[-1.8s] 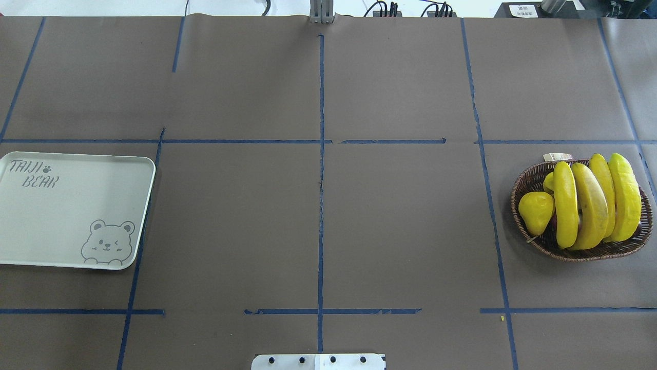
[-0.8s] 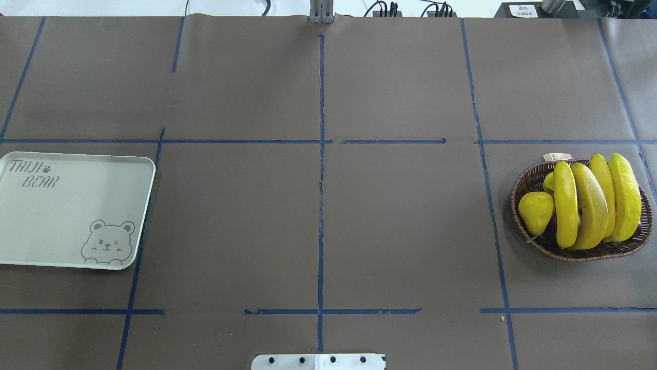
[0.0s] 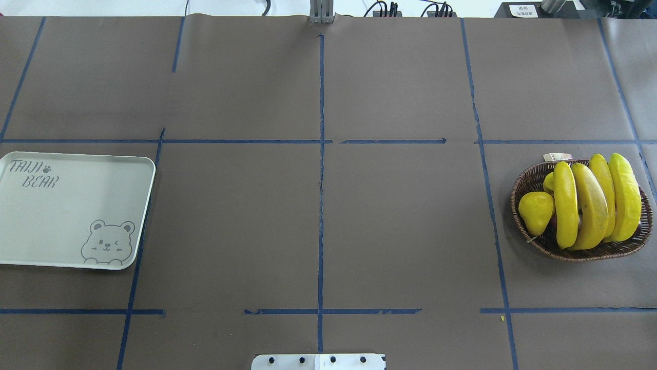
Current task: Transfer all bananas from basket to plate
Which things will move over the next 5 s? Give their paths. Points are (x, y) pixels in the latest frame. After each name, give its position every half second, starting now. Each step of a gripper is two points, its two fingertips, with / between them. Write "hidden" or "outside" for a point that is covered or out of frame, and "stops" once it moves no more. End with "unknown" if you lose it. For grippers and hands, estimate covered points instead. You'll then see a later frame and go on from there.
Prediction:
robot's right gripper: outside outside outside outside outside outside (654, 177)/outside (632, 193)/outside (622, 205)/(655, 204) (625, 209)/(654, 208) (620, 209)/(650, 208)

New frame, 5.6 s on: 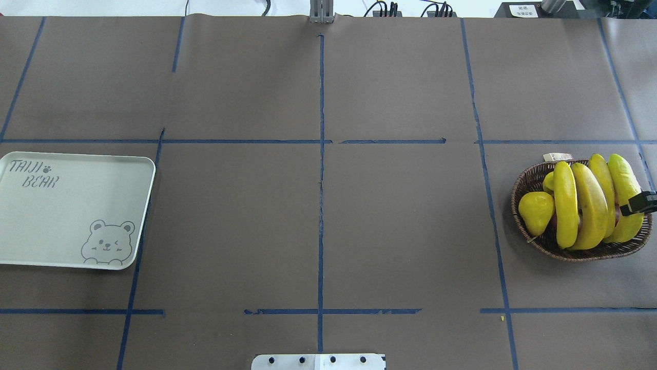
bright yellow curved banana: (627, 198) (646, 192) hidden (649, 98) (566, 73) (431, 112) (358, 144) (321, 162) (310, 168) (304, 173) (302, 175)
robot's left gripper: outside outside outside outside outside (69, 108)/(101, 96) (160, 106)/(187, 83) (234, 117)/(259, 87) (274, 137)/(302, 107) (296, 158)/(325, 129) (301, 163)/(328, 138)
robot's right gripper: (622, 211)/(638, 210) (643, 196)/(656, 196) outside outside (516, 77)/(530, 83) (422, 118)/(437, 122) (333, 162)/(350, 165) (307, 178)/(324, 181) (300, 184)/(317, 187) (293, 185)/(310, 188) (292, 185)/(309, 188)

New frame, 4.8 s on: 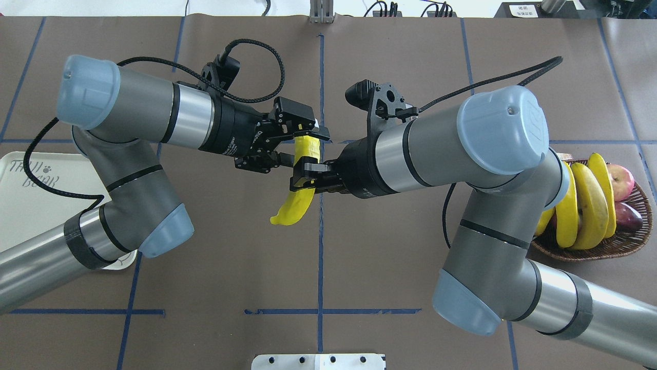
bright yellow curved banana: (302, 176) (303, 175) (301, 175) (250, 161) (123, 157) (49, 176) (19, 191) (12, 199) (18, 203) stops
robot's left gripper: (300, 162)/(328, 135) (310, 158)/(323, 147) (306, 153)/(317, 143) (255, 134)/(265, 125) (118, 139)/(128, 132) (31, 170)/(43, 164) (13, 181)/(25, 175) (8, 181)/(23, 175) outside/(34, 165) outside/(30, 149) (6, 159)/(38, 141)
robot's right gripper: (292, 185)/(310, 188) (292, 185)/(309, 188) (279, 179)/(322, 189) (288, 164)/(333, 175) (308, 152)/(350, 165) (317, 150)/(359, 163) (319, 149)/(361, 163) (325, 148)/(366, 162) (373, 140)/(412, 154) (474, 156)/(511, 163) (542, 187)/(580, 184)

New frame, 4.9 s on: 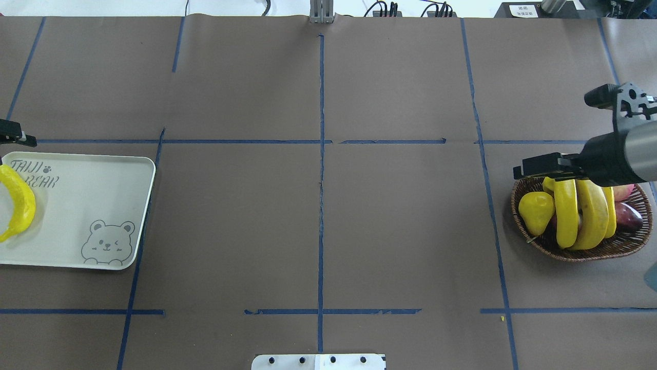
thick darker yellow banana: (590, 207) (590, 207) (590, 207) (590, 207) (590, 207) (590, 207) (590, 207) (591, 206) (598, 201) (634, 174) (599, 150)
robot's left gripper: (3, 159)/(36, 142) (19, 158)/(51, 140) (21, 158)/(53, 140) (23, 159)/(54, 141) (25, 160)/(56, 142) (25, 160)/(56, 143) (24, 160)/(56, 142) (24, 160)/(55, 142) (24, 160)/(56, 142) (24, 160)/(56, 141) (32, 158)/(63, 140)
robot's right gripper: (530, 181)/(567, 180) (573, 197)/(609, 192) (583, 203)/(617, 199) (591, 210)/(623, 207) (591, 211)/(619, 209) (588, 209)/(612, 207) (584, 206)/(607, 205) (585, 206)/(603, 205) (592, 202)/(607, 201) (645, 167)/outside (628, 136)/(641, 138)

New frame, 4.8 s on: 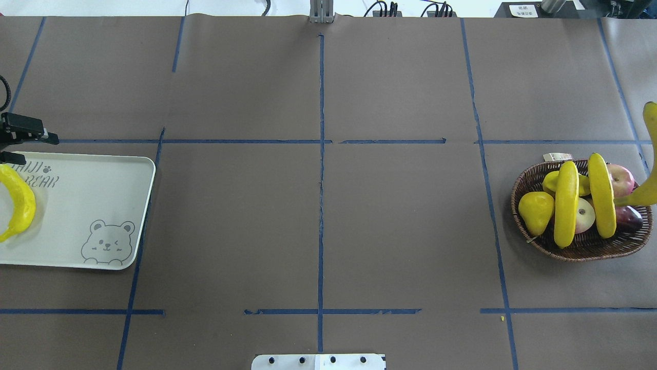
thick darker yellow banana: (651, 162) (543, 137) (429, 163) (335, 192) (320, 200) (312, 206) (315, 214) (312, 216) (297, 208) (170, 191) (72, 201)
robot's left gripper: (25, 160)/(56, 141) (59, 150)/(88, 130) (154, 135)/(180, 108) (228, 143)/(255, 111) (282, 173)/(309, 140) (302, 190)/(329, 158) (313, 194)/(332, 173) (317, 191)/(328, 180) (277, 171)/(287, 160) (158, 160)/(169, 153) (67, 185)/(80, 181)
robot's right gripper: outside (546, 127)/(559, 129) (396, 154)/(412, 157) (327, 193)/(344, 194) (311, 202)/(329, 203) (307, 207)/(325, 207) (306, 207)/(324, 208) (301, 206)/(337, 207) (312, 203)/(354, 205) (342, 198)/(381, 201) (354, 189)/(393, 193)

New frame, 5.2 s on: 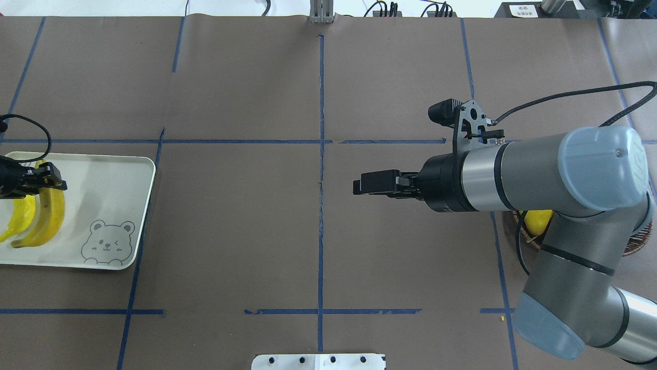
slim yellow banana: hidden (566, 205) (566, 205) (566, 205) (566, 205) (566, 205) (566, 205) (566, 205) (569, 204) (571, 201) (578, 194)
robot's left gripper: (53, 191)/(66, 186) (37, 195)/(55, 189) (27, 194)/(64, 183) (28, 178)/(64, 164) (34, 173)/(69, 159) (34, 173)/(70, 158) (35, 173)/(70, 159) stops
robot's right gripper: (355, 188)/(394, 192) (366, 182)/(404, 187) (409, 167)/(445, 175) (496, 175)/(533, 181) (541, 198)/(582, 198) (551, 213)/(596, 209) (546, 223)/(589, 217) (552, 222)/(587, 216) (557, 219)/(587, 214) (560, 217)/(581, 214) (566, 209)/(587, 206)

